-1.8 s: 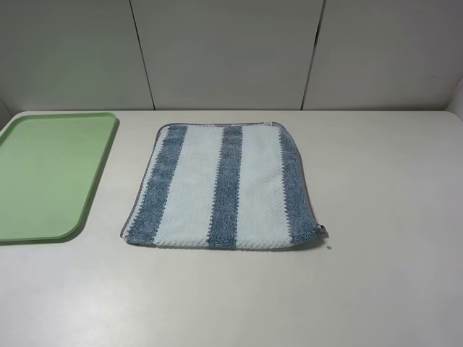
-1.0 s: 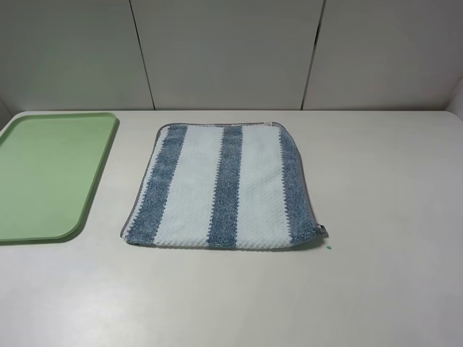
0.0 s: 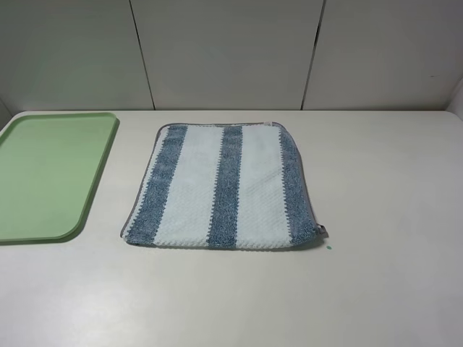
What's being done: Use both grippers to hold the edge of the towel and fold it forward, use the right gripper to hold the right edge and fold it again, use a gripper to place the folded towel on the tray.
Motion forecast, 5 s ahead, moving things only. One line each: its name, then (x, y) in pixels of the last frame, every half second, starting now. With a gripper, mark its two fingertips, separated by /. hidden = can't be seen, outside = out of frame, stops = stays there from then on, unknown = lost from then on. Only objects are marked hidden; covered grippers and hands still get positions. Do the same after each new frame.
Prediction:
left gripper: outside outside (41, 174)/(0, 116) (69, 199)/(41, 125) (79, 268)/(74, 180) (82, 293)/(89, 207) (87, 298)/(101, 220) (117, 266)/(127, 200) (152, 245)/(158, 188) (168, 225)/(167, 174) (174, 212)/(164, 165)
right gripper: outside outside (459, 117)/(462, 80) (375, 164)/(409, 112) (324, 204)/(355, 141) (311, 221)/(330, 155) (303, 233)/(311, 166) (298, 240)/(299, 176) (293, 248)/(289, 185) (287, 253)/(283, 192) (284, 256)/(281, 194)

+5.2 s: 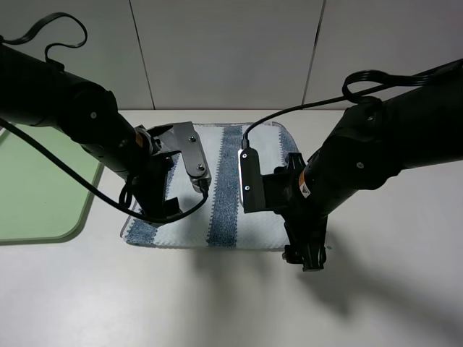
left gripper: (179, 210)/(165, 165) (162, 242)/(163, 189) (153, 253)/(161, 198) (143, 265)/(159, 207) (150, 255)/(166, 201) (148, 266)/(164, 211) (151, 260)/(162, 219) (156, 246)/(159, 232) (157, 241)/(158, 236) stops
right gripper: (284, 256)/(281, 194) (282, 260)/(278, 200) (286, 270)/(277, 211) (287, 272)/(276, 213) (287, 272)/(276, 213) (287, 272)/(276, 213) (284, 267)/(276, 217) (279, 253)/(276, 226) (277, 243)/(275, 233) (276, 241)/(275, 235) (277, 239)/(276, 235)

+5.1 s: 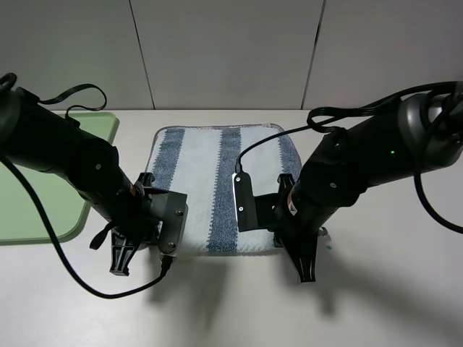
blue and white striped towel: (222, 192) (217, 194) (215, 203) (213, 212) (216, 223) (218, 220) (220, 216) (221, 214) (219, 213) (220, 206) (221, 201)
left gripper: (156, 241)/(157, 237) (139, 238)/(140, 234) (131, 246)/(133, 241) (125, 254)/(126, 249) (127, 265)/(128, 261) (127, 251)/(129, 246) (128, 236)/(130, 232) (129, 220)/(130, 216) (128, 205)/(129, 200) (127, 193)/(128, 189) (137, 179)/(138, 174)
right gripper: (277, 239)/(276, 235) (283, 232)/(283, 228) (292, 234)/(292, 229) (301, 235)/(301, 230) (317, 233)/(317, 228) (315, 214)/(315, 210) (312, 196)/(313, 192) (308, 181)/(309, 177) (296, 179)/(297, 175) (286, 158)/(287, 154) (283, 152)/(284, 148)

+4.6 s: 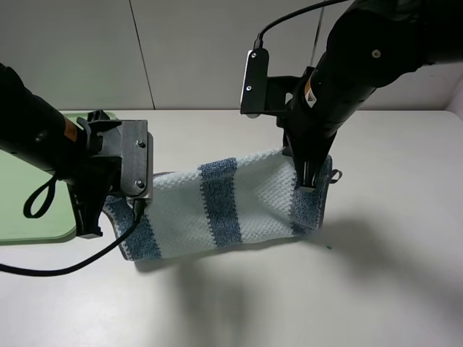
blue and white striped towel: (221, 204) (221, 200) (225, 197) (226, 196) (226, 195) (224, 204) stops
left gripper: (127, 191)/(128, 187) (140, 176)/(140, 171) (153, 170)/(153, 166) (158, 163)/(158, 159) (159, 160)/(159, 156) (166, 179)/(158, 139) (167, 179)/(154, 135) (163, 169)/(140, 123) (151, 141)/(112, 95) (118, 107)/(63, 58) outside
right gripper: (284, 153)/(285, 149) (283, 152)/(283, 148) (284, 149)/(285, 145) (284, 150)/(285, 146) (283, 150)/(284, 145) (281, 166)/(289, 130) (277, 167)/(294, 132) (275, 170)/(304, 136) (276, 173)/(317, 142) (277, 171)/(326, 154) (276, 170)/(327, 159)

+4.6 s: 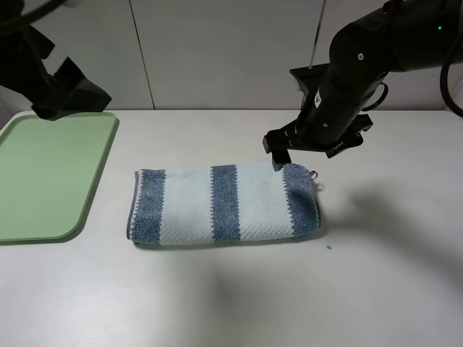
right gripper: (277, 170)/(328, 157) (276, 169)/(327, 160) (275, 169)/(327, 163) (273, 168)/(326, 165) (273, 168)/(325, 164) (272, 167)/(325, 163) (271, 165)/(324, 161) (271, 168)/(324, 165) (274, 187)/(324, 180) (280, 196)/(328, 188) (286, 192)/(335, 185)

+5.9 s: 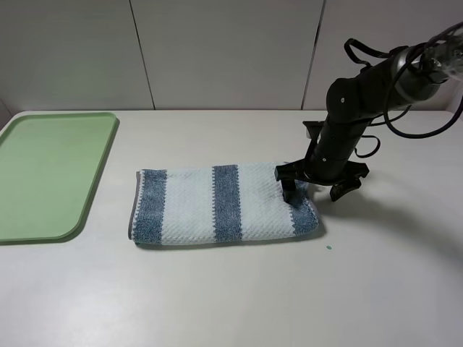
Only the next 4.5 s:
blue and white striped towel: (225, 204) (227, 204) (239, 203) (259, 201) (287, 197) (314, 191) (308, 193) (296, 197) (281, 199) (277, 196)
right gripper: (288, 202)/(333, 200) (291, 200)/(320, 199) (305, 193)/(309, 192) (323, 182)/(327, 181) (349, 170)/(353, 168) (371, 160)/(375, 158) (353, 160)/(357, 159) (330, 165)/(334, 163) (307, 168)/(311, 166) (307, 160)/(311, 159)

